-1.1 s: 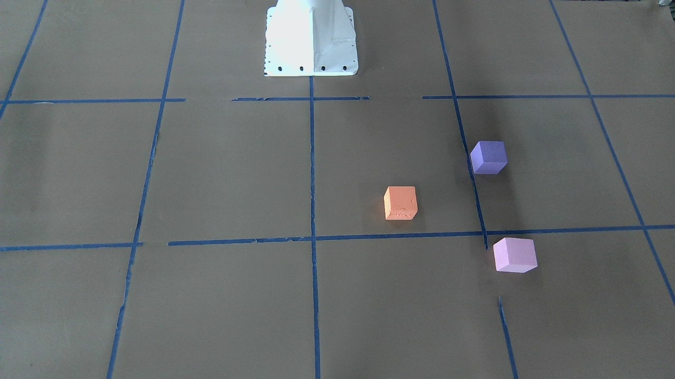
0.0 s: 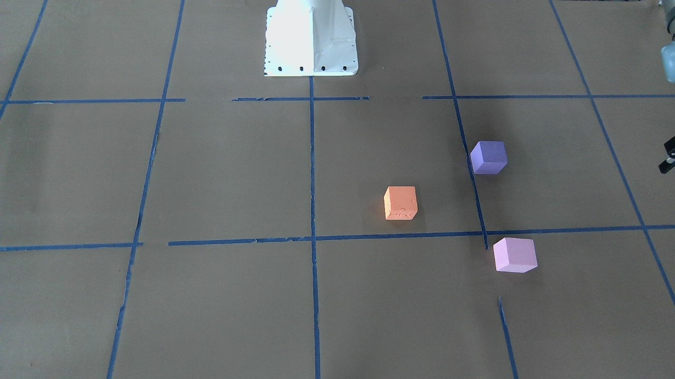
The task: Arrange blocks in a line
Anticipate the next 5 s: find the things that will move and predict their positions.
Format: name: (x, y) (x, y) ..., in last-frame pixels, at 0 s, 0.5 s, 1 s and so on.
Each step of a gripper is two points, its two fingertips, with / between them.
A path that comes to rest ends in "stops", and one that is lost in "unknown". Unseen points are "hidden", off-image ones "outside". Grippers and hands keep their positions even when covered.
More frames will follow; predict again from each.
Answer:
orange block: (401, 203) (401, 203) (401, 203) (401, 203) (409, 205) (427, 210) (445, 215) (470, 209) (497, 200) stops
robot's left gripper: outside/(662, 171) (582, 210)/(541, 198) (463, 202)/(425, 198) (424, 196)/(388, 197) (415, 194)/(381, 197) (409, 194)/(382, 196) (435, 205)/(415, 207) (499, 198)/(479, 198) (509, 190)/(488, 189) (520, 189)/(484, 187) (584, 198)/(541, 197)

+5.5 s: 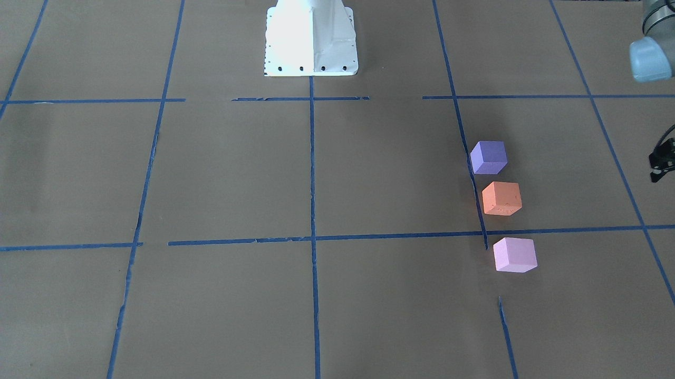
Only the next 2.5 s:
robot's left gripper: outside/(660, 175) outside outside outside stops

